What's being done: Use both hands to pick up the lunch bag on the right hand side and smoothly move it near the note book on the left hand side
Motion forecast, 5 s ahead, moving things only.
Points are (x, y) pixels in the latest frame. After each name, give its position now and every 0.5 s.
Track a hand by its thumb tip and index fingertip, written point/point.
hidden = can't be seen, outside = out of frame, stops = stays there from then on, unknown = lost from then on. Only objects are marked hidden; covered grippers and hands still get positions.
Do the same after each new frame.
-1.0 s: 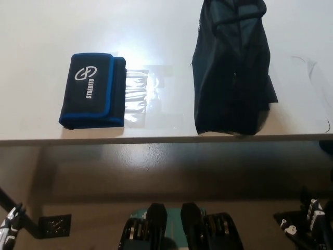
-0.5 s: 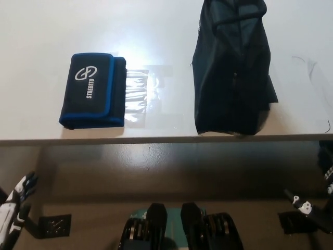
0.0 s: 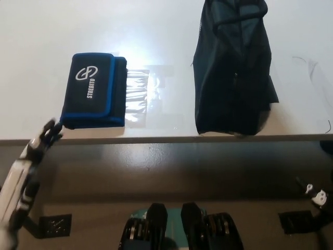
black lunch bag: (232, 66) (232, 66) (232, 66) (232, 66) (231, 65) (227, 64) (209, 63) (178, 63) (161, 63) (156, 63) (153, 63)
left robot hand: (36, 182)/(53, 120) (70, 99)/(92, 42) (106, 54)/(125, 28) (147, 24)/(163, 21) (189, 7)/(199, 15) (203, 10)/(209, 14) (184, 16)/(191, 17) (149, 15)/(157, 19) (131, 14)/(139, 19) (125, 14)/(134, 19) (123, 18)/(131, 23)
right robot hand: (297, 178)/(332, 136) (307, 117)/(332, 76) (315, 87)/(331, 49) (302, 51)/(309, 29) (274, 19)/(283, 14) (260, 15)/(270, 11) (237, 16)/(247, 11) (200, 16)/(209, 11) (181, 17)/(189, 11) (173, 17)/(183, 12) (166, 29)/(178, 14)

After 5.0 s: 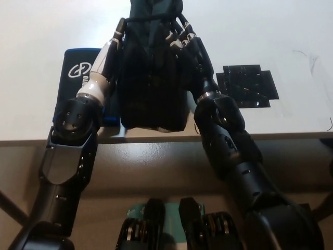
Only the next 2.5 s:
black lunch bag: (153, 63) (158, 63) (169, 61) (154, 64) stops
left robot hand: (123, 18)/(131, 23) (115, 47)/(118, 45) (91, 55)/(90, 42) (82, 100)/(82, 76) (52, 160)/(53, 123) (31, 194)/(31, 170)
right robot hand: (166, 29)/(178, 14) (181, 46)/(200, 23) (214, 61)/(243, 27) (243, 97)/(278, 52) (282, 143)/(325, 94) (284, 185)/(323, 150)

